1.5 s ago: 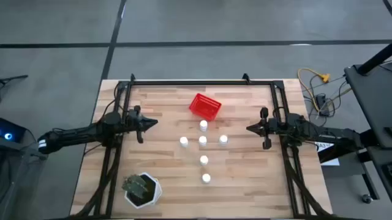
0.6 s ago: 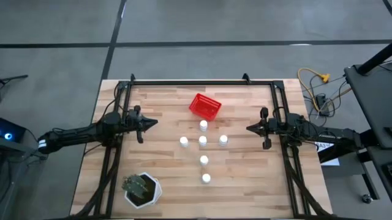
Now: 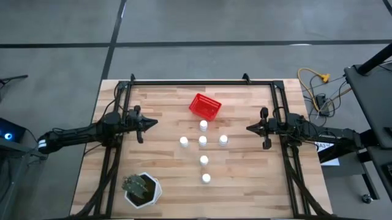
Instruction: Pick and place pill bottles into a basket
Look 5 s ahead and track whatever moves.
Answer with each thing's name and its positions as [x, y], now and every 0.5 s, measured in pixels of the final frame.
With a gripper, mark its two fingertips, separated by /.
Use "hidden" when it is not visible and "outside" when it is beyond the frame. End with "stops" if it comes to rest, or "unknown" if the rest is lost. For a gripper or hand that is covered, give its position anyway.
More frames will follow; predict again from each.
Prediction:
robot's left gripper: [159, 123]/[159, 123] [159, 123]/[159, 123] [159, 123]/[159, 123] [159, 123]/[159, 123] [159, 123]/[159, 123] [158, 122]/[158, 122] [159, 123]/[159, 123] [151, 112]/[151, 112] [147, 110]/[147, 110] [150, 110]/[150, 110] [157, 103]/[157, 103]
robot's right gripper: [246, 128]/[246, 128] [246, 128]/[246, 128] [246, 128]/[246, 128] [246, 128]/[246, 128] [246, 128]/[246, 128] [246, 128]/[246, 128] [247, 127]/[247, 127] [256, 118]/[256, 118] [259, 113]/[259, 113] [261, 102]/[261, 102] [251, 96]/[251, 96]

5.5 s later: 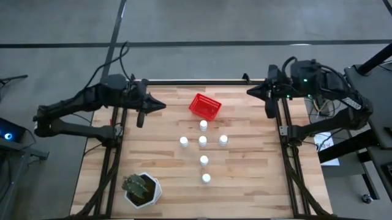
robot's left gripper: [166, 105]/[166, 105] [167, 100]/[167, 107] [172, 102]/[172, 113] [167, 103]/[168, 109] [161, 112]/[161, 112] [158, 119]/[158, 119] [159, 127]/[159, 127] stops
robot's right gripper: [246, 94]/[246, 93] [234, 101]/[235, 92] [231, 112]/[232, 100] [229, 112]/[230, 103] [232, 115]/[233, 110] [229, 117]/[229, 117] [228, 120]/[228, 120] [226, 125]/[226, 123] [225, 130]/[226, 121] [224, 134]/[225, 125] [226, 136]/[227, 125]

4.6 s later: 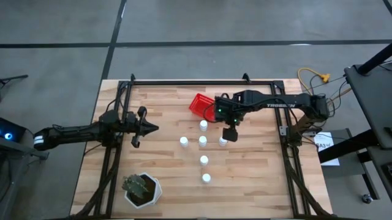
white pill bottle: [224, 141] [224, 141] [224, 141] [224, 141] [224, 141] [224, 141] [224, 141] [223, 140] [218, 129] [211, 110] [210, 101]
robot's right gripper: [225, 135]/[226, 125] [226, 136]/[228, 125] [226, 142]/[226, 130] [224, 145]/[225, 133] [220, 144]/[222, 133] [223, 145]/[225, 134] [222, 146]/[224, 135] [222, 143]/[223, 138] [218, 137]/[219, 132] [210, 108]/[211, 103] [213, 101]/[215, 97]

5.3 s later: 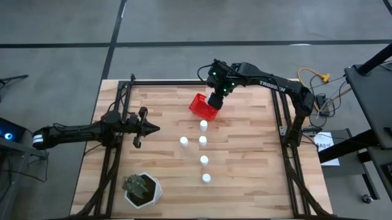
robot's right gripper: [211, 100]/[213, 96] [206, 101]/[208, 97] [207, 102]/[209, 97] [210, 102]/[211, 98] [211, 101]/[212, 97] [214, 106]/[216, 102] stops

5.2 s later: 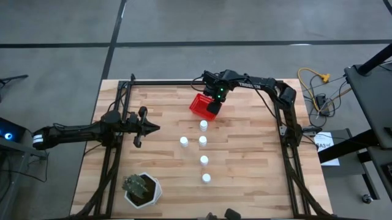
robot's left gripper: [161, 128]/[161, 128] [161, 128]/[161, 128] [160, 127]/[160, 127] [158, 125]/[158, 125] [158, 125]/[158, 125] [158, 124]/[158, 124] [158, 123]/[158, 123] [171, 116]/[171, 116] [190, 115]/[190, 115] [199, 117]/[198, 124] [197, 112]/[196, 123]
robot's right gripper: [213, 109]/[216, 104] [213, 110]/[217, 103] [210, 105]/[213, 99] [201, 114]/[203, 107] [201, 123]/[202, 115] [201, 118]/[203, 111] [223, 123]/[222, 119] [234, 128]/[234, 128] stops

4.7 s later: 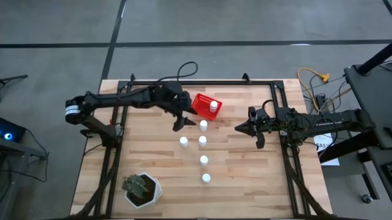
white pill bottle: [184, 142] [184, 142] [184, 142] [184, 142] [184, 142] [184, 142] [184, 142] [184, 142] [188, 134] [195, 123] [202, 109]
robot's left gripper: [197, 114]/[196, 123] [199, 114]/[197, 125] [201, 113]/[199, 125] [190, 123]/[187, 135] [189, 136]/[186, 148] [187, 137]/[184, 148] [187, 137]/[185, 149] [186, 139]/[185, 146] [190, 136]/[189, 141] [196, 113]/[195, 119] [203, 105]/[202, 110]

